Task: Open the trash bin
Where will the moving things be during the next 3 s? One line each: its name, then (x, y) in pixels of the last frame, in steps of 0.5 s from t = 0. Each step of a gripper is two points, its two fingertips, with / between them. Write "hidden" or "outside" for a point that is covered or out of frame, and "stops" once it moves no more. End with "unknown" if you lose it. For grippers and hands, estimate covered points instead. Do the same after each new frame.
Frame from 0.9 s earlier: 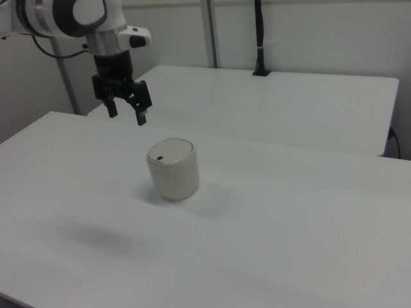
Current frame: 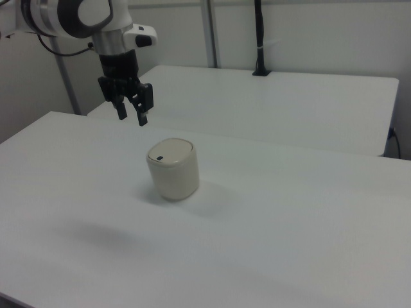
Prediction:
cream trash bin lid: (171, 150) (171, 150) (171, 150) (171, 150) (171, 150) (173, 140) (177, 128)
gripper: (144, 123)/(125, 117) (151, 114)/(150, 113) (160, 128)/(160, 128) (158, 148)/(157, 148) (159, 155)/(158, 155) (149, 140)/(149, 140) (141, 131)/(126, 126)

